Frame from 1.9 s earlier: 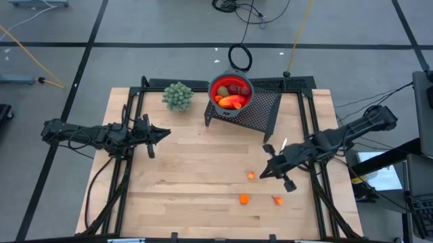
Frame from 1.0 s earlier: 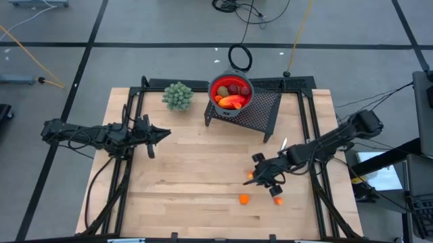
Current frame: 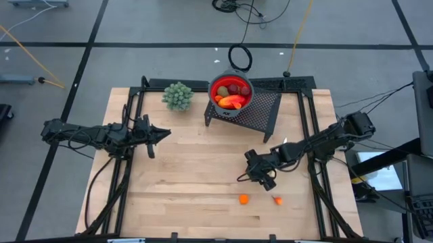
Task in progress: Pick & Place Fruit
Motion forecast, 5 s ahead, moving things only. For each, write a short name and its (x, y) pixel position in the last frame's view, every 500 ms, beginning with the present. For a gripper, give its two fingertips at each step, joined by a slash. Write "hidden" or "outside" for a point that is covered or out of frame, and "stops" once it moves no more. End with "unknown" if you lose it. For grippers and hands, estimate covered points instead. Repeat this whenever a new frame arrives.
small yellow-red fruit: hidden hidden hidden hidden hidden (247, 166) (244, 154) (245, 135) (248, 116) (249, 97) (244, 83)
robot's right gripper: (251, 180)/(246, 171) (253, 179)/(248, 171) (253, 179)/(248, 171) (252, 178)/(248, 172) (250, 176)/(248, 172) (247, 169)/(245, 164) (243, 155)/(242, 149) (244, 138)/(243, 133) (249, 115)/(246, 114) (249, 97)/(248, 94) (242, 84)/(245, 81)

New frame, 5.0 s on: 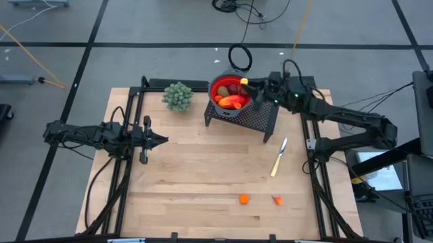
small yellow-red fruit: (244, 83) (241, 92) (242, 95) (244, 98) (242, 103) stops
robot's left gripper: (169, 139)/(169, 140) (169, 139)/(169, 140) (169, 139)/(169, 140) (169, 139)/(169, 140) (169, 139)/(169, 140) (169, 139)/(169, 140) (167, 135)/(167, 137) (169, 135)/(169, 136) (185, 145)/(184, 146) (207, 162)/(207, 163) (228, 181)/(228, 182)
robot's right gripper: (242, 84)/(245, 81) (239, 93)/(242, 90) (242, 98)/(245, 94) (242, 98)/(245, 94) (240, 101)/(244, 95) (252, 109)/(252, 108) (267, 109)/(267, 109) (272, 117)/(272, 117) (283, 122)/(283, 122) (292, 128)/(292, 128) (293, 132)/(293, 132)

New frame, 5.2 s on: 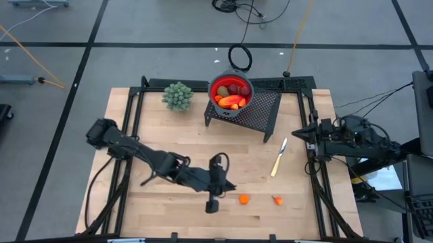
robot's left gripper: (235, 187)/(235, 189) (247, 199)/(247, 200) (250, 202)/(251, 203) (251, 194)/(251, 195) (252, 188)/(252, 189) (250, 187)/(253, 192) (247, 190)/(254, 198) (244, 188)/(253, 195) (241, 190)/(250, 196) (240, 193)/(249, 200) (241, 193)/(250, 200)
robot's right gripper: (292, 133)/(292, 133) (286, 135)/(286, 135) (280, 137)/(280, 137) (275, 140)/(275, 140) stops

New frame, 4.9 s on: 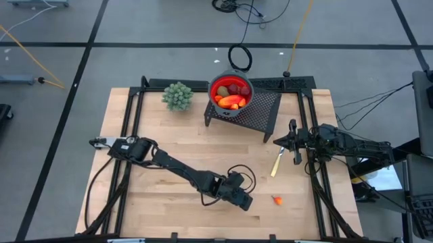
robot's left gripper: (241, 193)/(250, 200) (247, 195)/(254, 204) (245, 193)/(254, 201) (240, 193)/(251, 199) (240, 192)/(251, 197) (240, 193)/(250, 200) (237, 196)/(247, 202) (237, 196)/(247, 202) (239, 198)/(244, 200) (221, 185)/(226, 188) (194, 155)/(199, 158)

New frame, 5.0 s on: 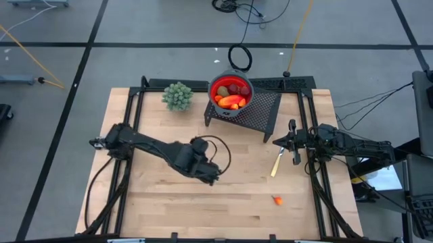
small orange tangerine: hidden (196, 120) (191, 109) (194, 111) (200, 117) (212, 117) (214, 105) (214, 102) (214, 105) (215, 97) (225, 90)
robot's left gripper: (194, 155)/(199, 158) (194, 120)/(199, 123) (187, 106)/(192, 110) (190, 110)/(195, 113) (198, 116)/(202, 120) (214, 116)/(216, 121) (215, 104)/(216, 105) (215, 100)/(215, 99) (216, 107)/(217, 111) (215, 95)/(217, 100) (225, 89)/(227, 93)

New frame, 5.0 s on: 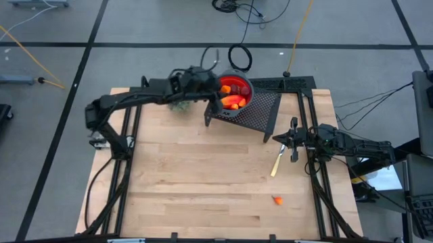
small orange tangerine: (225, 90) (223, 91) (223, 92) (223, 93) (220, 93) stops
robot's left gripper: (225, 89)/(227, 93) (222, 91)/(225, 95) (221, 92)/(224, 96) (221, 90)/(225, 97) (215, 86)/(222, 94) (216, 99)/(221, 108) (229, 118)/(233, 129) (229, 132)/(233, 142) (206, 137)/(208, 148) (188, 138)/(188, 149) (180, 138)/(180, 149)
robot's right gripper: (274, 137)/(274, 137) (274, 137)/(274, 137) (274, 137)/(274, 137) (274, 137)/(274, 137) (274, 138)/(274, 138) (275, 149)/(275, 149) (278, 156)/(278, 156) (280, 161)/(280, 161) (275, 162)/(274, 162) (269, 171)/(269, 171) (269, 195)/(269, 195)

